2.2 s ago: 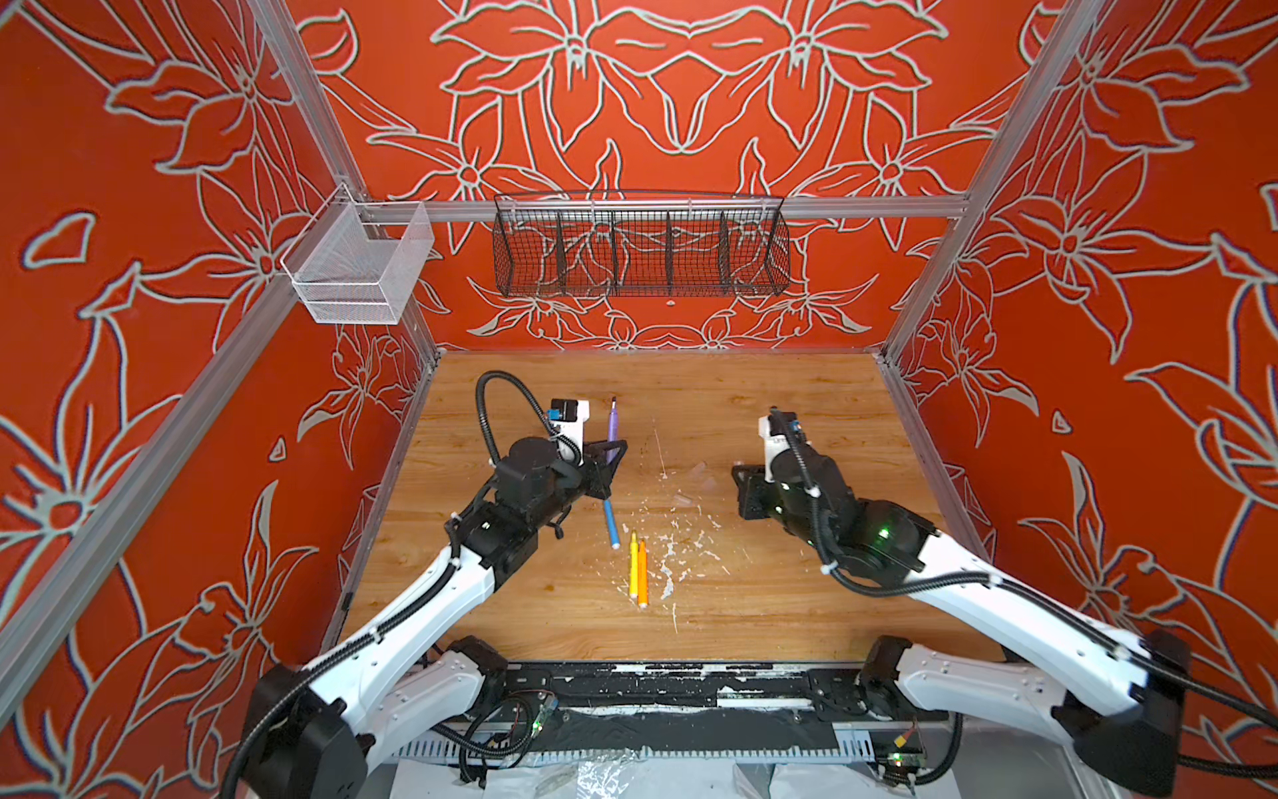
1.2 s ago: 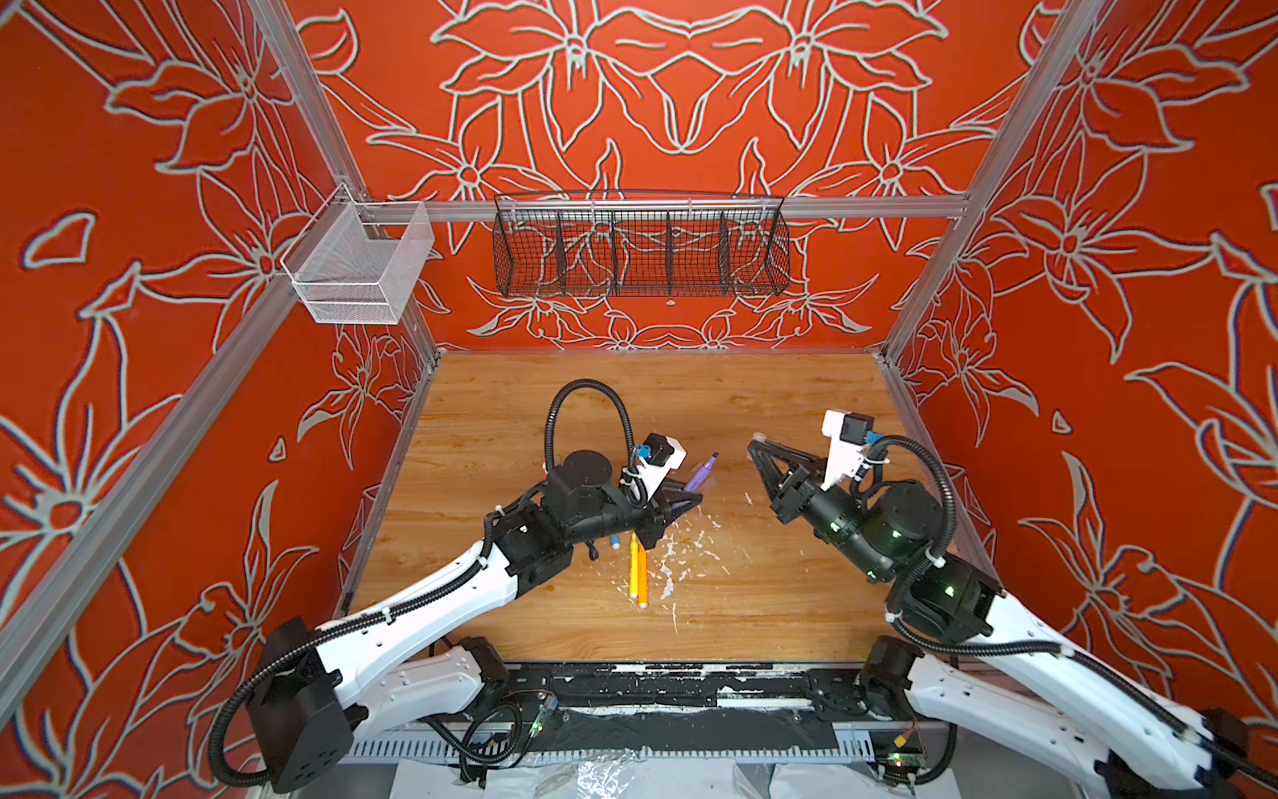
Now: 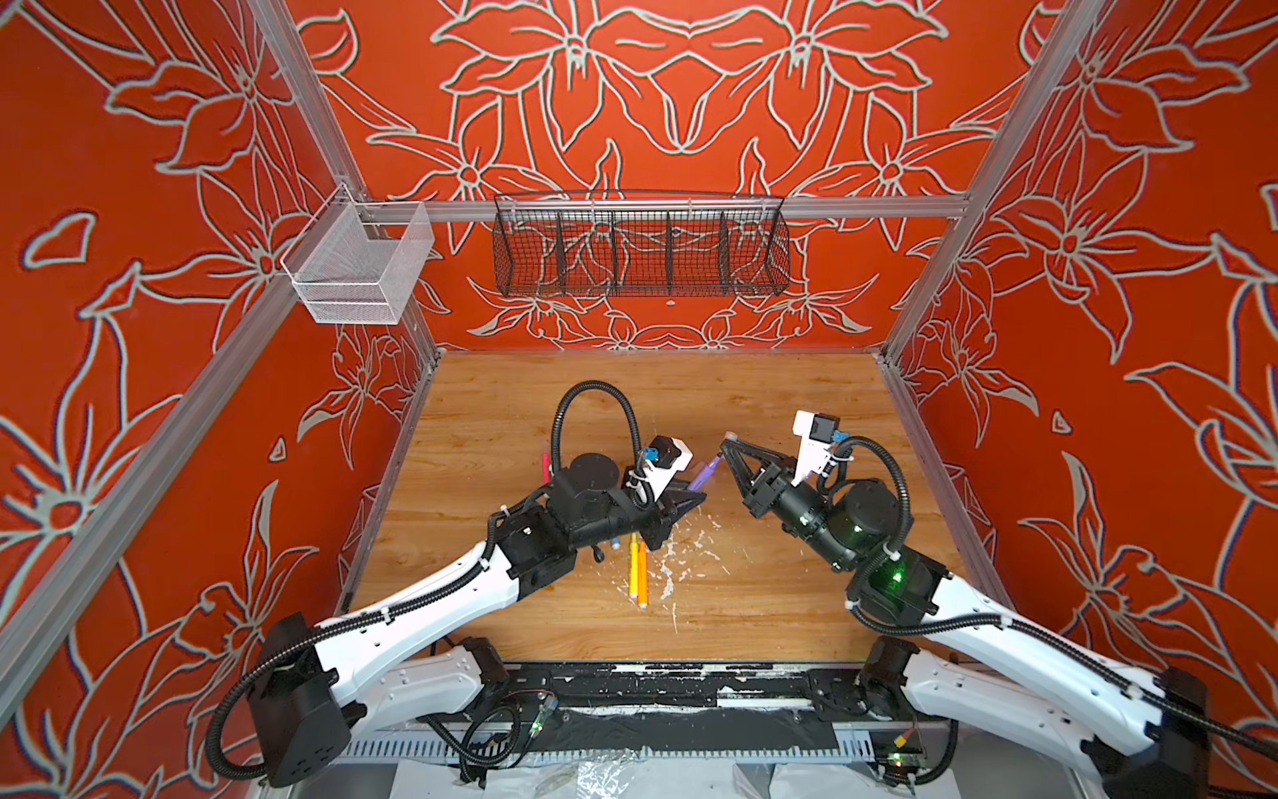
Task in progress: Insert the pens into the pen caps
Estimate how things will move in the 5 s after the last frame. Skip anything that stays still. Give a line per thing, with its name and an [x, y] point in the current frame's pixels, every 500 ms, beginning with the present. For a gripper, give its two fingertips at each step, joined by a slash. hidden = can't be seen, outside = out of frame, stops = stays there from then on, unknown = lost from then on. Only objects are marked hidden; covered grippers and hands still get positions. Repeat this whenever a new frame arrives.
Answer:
clear pen cap: [729, 439] [730, 437] [731, 435] [734, 431] [727, 429] [723, 433] [717, 441] [713, 446] [715, 452] [719, 469] [719, 471]

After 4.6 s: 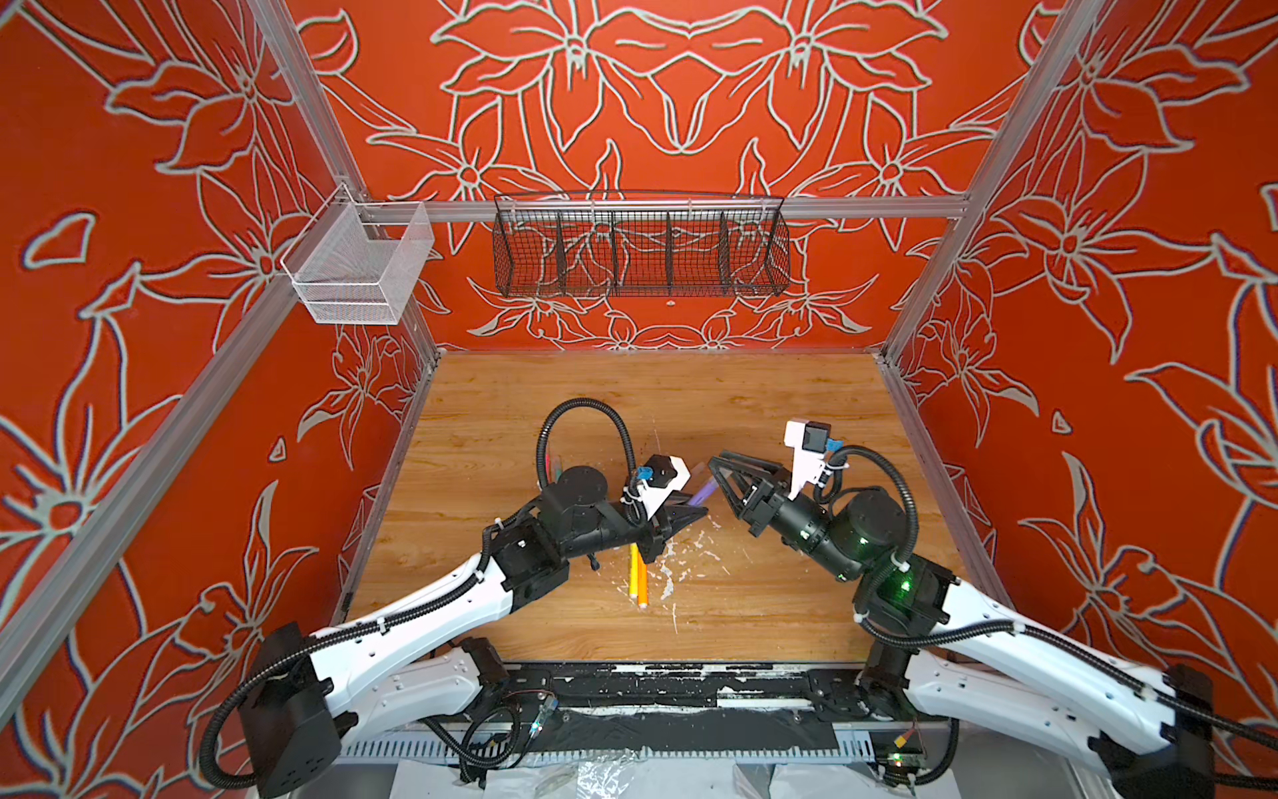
purple pen: [701, 493] [703, 492] [709, 485] [722, 467] [723, 459] [726, 464] [730, 473] [732, 480] [729, 487] [696, 487] [625, 479]
clear pen cap: [717, 471] [719, 470] [726, 463] [742, 446] [740, 439] hidden hidden hidden hidden [712, 469] [631, 457]
left gripper: [691, 497]/[707, 511] [692, 496]/[708, 509] [698, 488]/[714, 499] [714, 469]/[730, 480] [715, 461]/[731, 473] [718, 464]/[736, 476] [721, 475]/[737, 489] [722, 482]/[738, 496] [717, 489]/[733, 503] [682, 493]/[699, 504] [614, 491]/[633, 496]
right gripper: [711, 465]/[723, 455] [712, 463]/[724, 454] [718, 453]/[730, 445] [736, 433]/[748, 425] [736, 425]/[746, 417] [738, 431]/[750, 423] [742, 446]/[752, 437] [748, 456]/[758, 447] [744, 462]/[755, 454] [738, 477]/[759, 465] [748, 489]/[787, 481]

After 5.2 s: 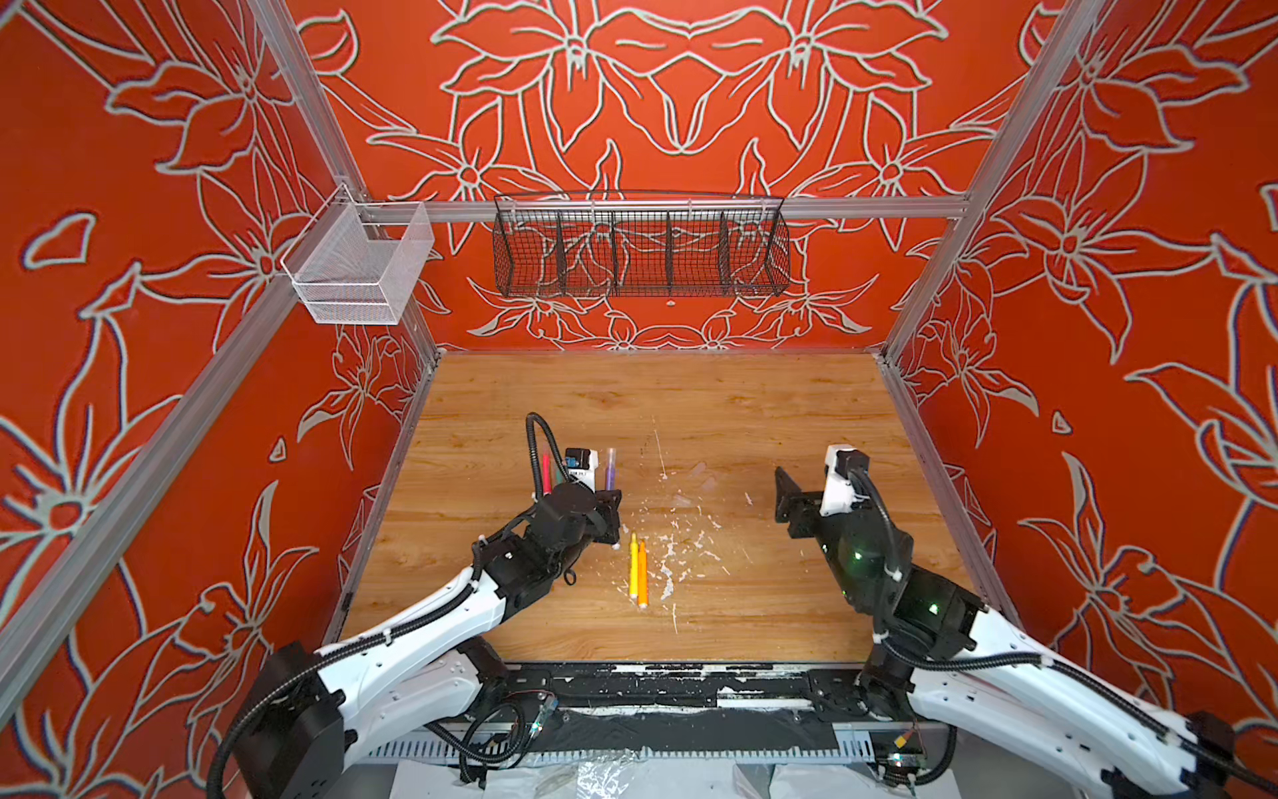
purple pen: [609, 479] hidden hidden hidden hidden hidden [581, 497] [581, 497] [581, 497] [581, 497] hidden
clear pen cap: [611, 455] hidden hidden hidden hidden hidden [579, 475] [579, 475] [579, 475] [579, 475] hidden
left gripper: [601, 491]/[621, 493] [586, 496]/[602, 498] [577, 497]/[591, 499] [575, 495]/[591, 497] [571, 493]/[597, 495] [578, 506]/[607, 509] [596, 531]/[624, 535] [602, 531]/[626, 532] [606, 529]/[622, 529] [618, 509]/[631, 510] [634, 472]/[650, 475]

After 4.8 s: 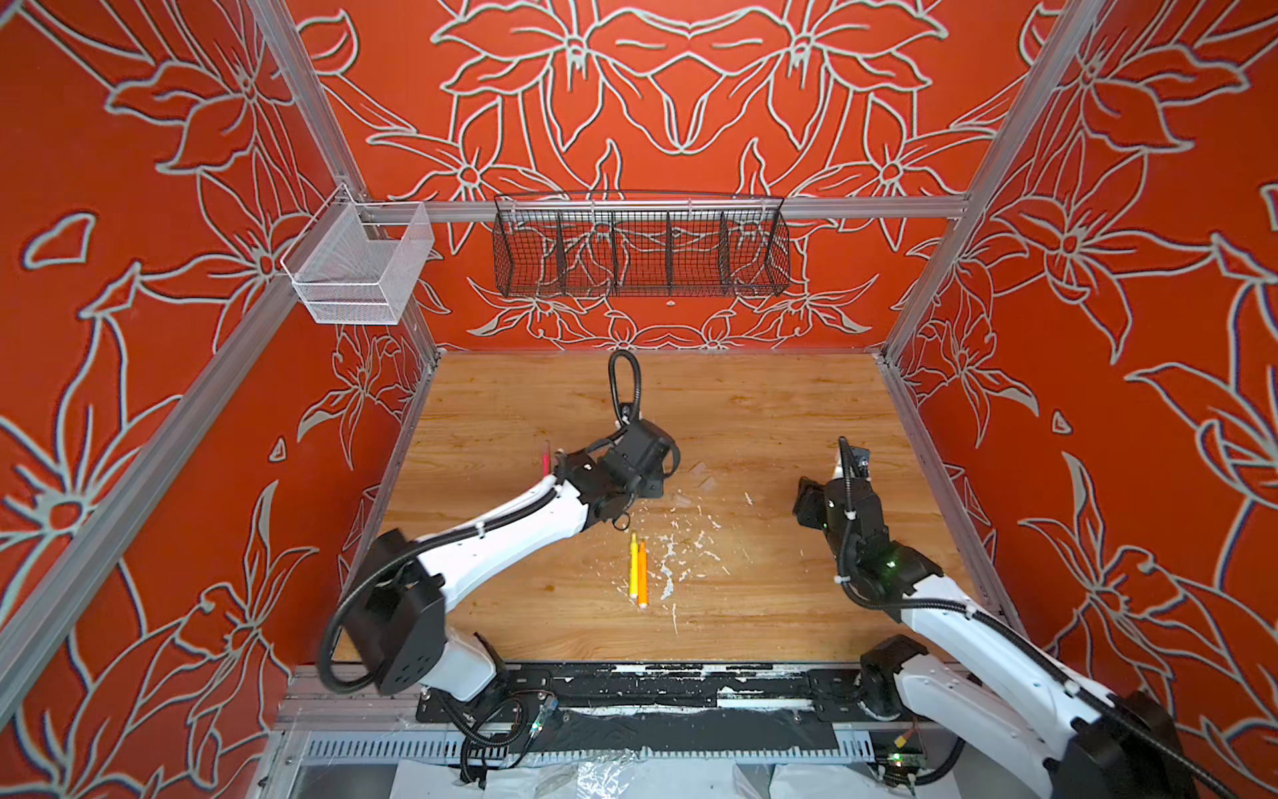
blue pen: hidden [649, 441] [664, 451] [680, 461] [695, 471] [695, 471] [689, 472] [683, 472] [635, 447] [600, 429] [597, 429]
left gripper: [635, 481]/[649, 483] [633, 457]/[651, 461] [648, 463]/[665, 469] [664, 469]/[679, 477] [679, 475]/[693, 485] [675, 474]/[698, 494] [673, 474]/[695, 496] [673, 475]/[687, 488] [627, 453]/[646, 457] [594, 438]/[616, 435] [591, 439]/[613, 435]
right gripper: [801, 479]/[829, 479] [761, 471]/[793, 471] [738, 471]/[767, 467] [716, 471]/[741, 463] [693, 471]/[715, 459] [693, 465]/[711, 457] [685, 467]/[701, 459] [679, 472]/[698, 462] [700, 483]/[720, 476] [710, 494]/[729, 488] [699, 499]/[715, 493]

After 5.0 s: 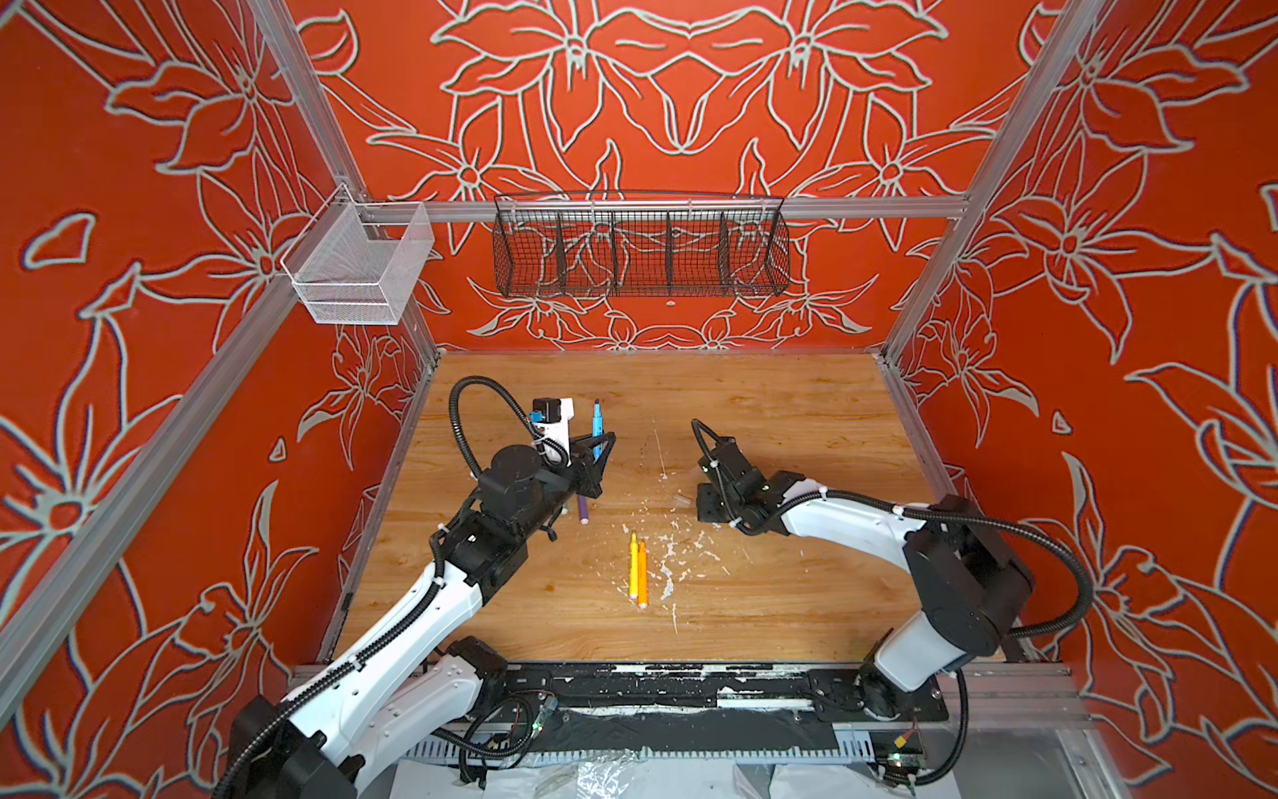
right gripper: [699, 499]/[715, 493] [681, 505]/[697, 499] [668, 500]/[685, 498] [667, 506]/[684, 504] [675, 512]/[691, 509] [671, 505]/[688, 503] [665, 497]/[682, 496] [659, 493]/[677, 493] [654, 497]/[671, 496] stops

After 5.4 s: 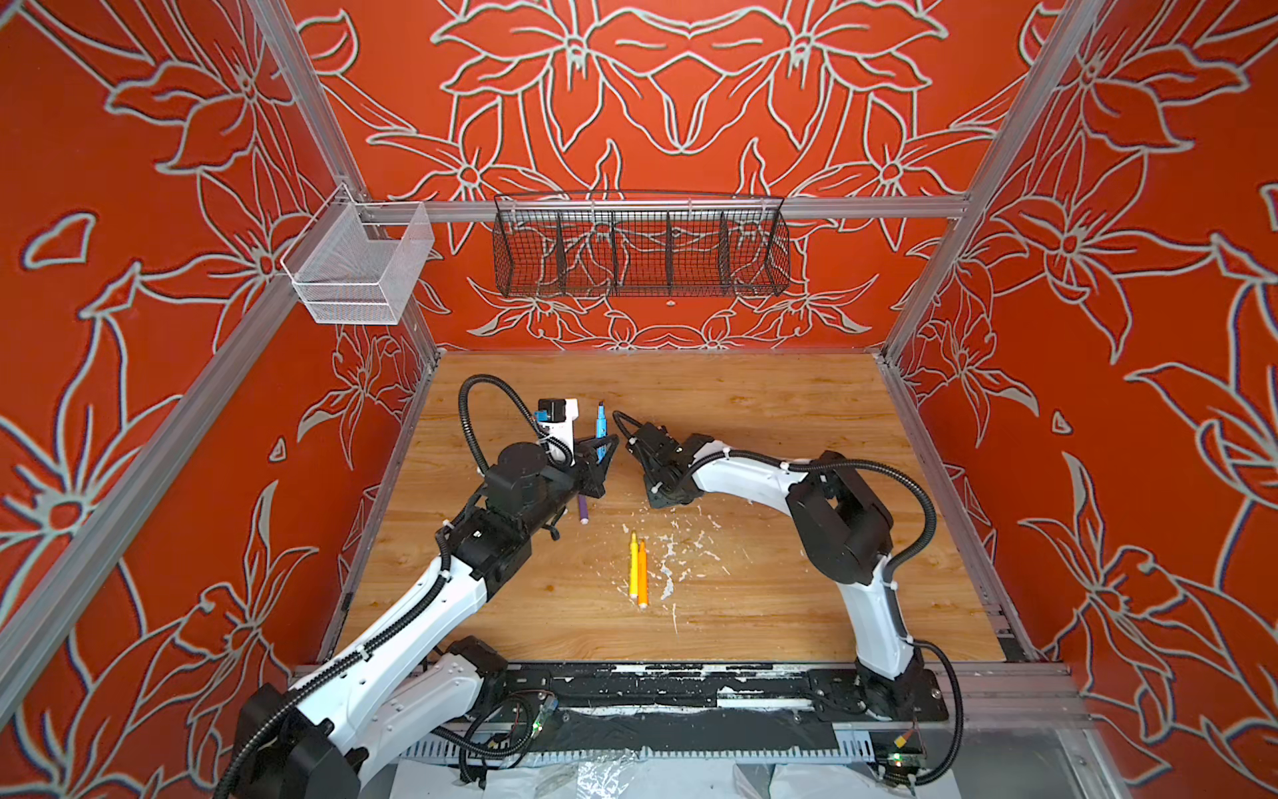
blue pen: [601, 429] [620, 437] [639, 444] [658, 458] [677, 475] stops
clear pen cap: hidden hidden [743, 437] [734, 424] [719, 401] [701, 388] [699, 397] [698, 406] [694, 417] [688, 430] [685, 437]
left gripper: [595, 441]/[617, 437] [613, 447]/[636, 447] [630, 453]/[655, 456] [648, 464]/[674, 470] [667, 477]/[693, 487] stops
right gripper: [653, 501]/[665, 499] [687, 478]/[699, 474] [721, 455]/[733, 449] [726, 431]/[739, 426] [711, 407]/[725, 403] [695, 394]/[707, 388] [693, 403]/[705, 398] [692, 413]/[704, 407] [688, 425]/[700, 419] [682, 436]/[694, 432] [679, 443]/[691, 439]

